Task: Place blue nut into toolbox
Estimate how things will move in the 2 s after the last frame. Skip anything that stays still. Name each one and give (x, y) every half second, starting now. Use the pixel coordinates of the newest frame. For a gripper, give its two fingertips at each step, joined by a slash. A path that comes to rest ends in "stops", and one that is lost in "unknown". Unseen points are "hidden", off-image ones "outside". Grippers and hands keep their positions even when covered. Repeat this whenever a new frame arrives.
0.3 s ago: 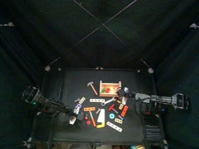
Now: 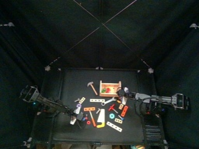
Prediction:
blue nut: (84, 119) (93, 104) (102, 91) (105, 88) (105, 89)
robot's left gripper: (85, 116)/(82, 122) (95, 98)/(94, 103) (102, 89)/(103, 93) (105, 86)/(107, 92) (105, 85)/(107, 92)

